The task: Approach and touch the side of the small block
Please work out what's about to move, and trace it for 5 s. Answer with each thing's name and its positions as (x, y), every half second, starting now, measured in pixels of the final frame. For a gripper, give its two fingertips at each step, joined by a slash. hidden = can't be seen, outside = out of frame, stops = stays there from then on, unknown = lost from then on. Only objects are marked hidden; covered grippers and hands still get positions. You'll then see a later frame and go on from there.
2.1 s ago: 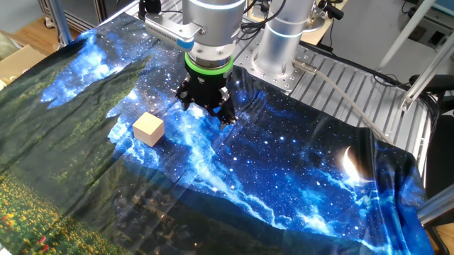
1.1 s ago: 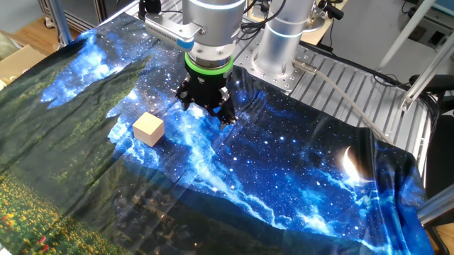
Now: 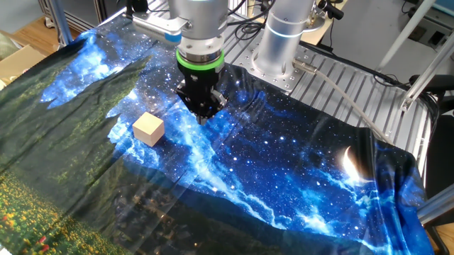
gripper: (203, 123)/(201, 122) (202, 125)/(202, 125) (196, 129)/(196, 129) (189, 133)/(189, 133) (185, 137)/(185, 137) (181, 138)/(181, 138) (176, 137)/(176, 137) (173, 136)/(173, 136) stops

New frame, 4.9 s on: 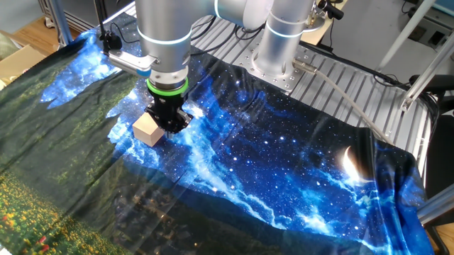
gripper: (170, 136)/(170, 136) (170, 137)/(170, 137) (170, 136)/(170, 136) (170, 137)/(170, 137) (170, 137)/(170, 137) (170, 136)/(170, 136) (169, 138)/(169, 138) (165, 140)/(165, 140) (161, 141)/(161, 141) (156, 139)/(156, 139) (155, 139)/(155, 139)

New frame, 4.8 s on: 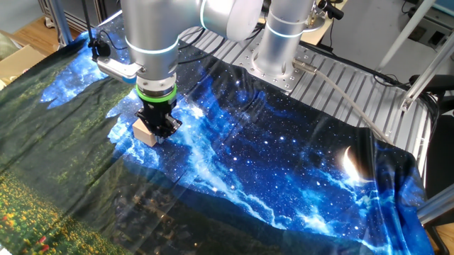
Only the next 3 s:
gripper: (160, 140)/(160, 140) (155, 139)/(155, 139) (158, 140)/(158, 140) (164, 141)/(164, 141) (169, 143)/(169, 143) (169, 142)/(169, 142) (168, 136)/(168, 136)

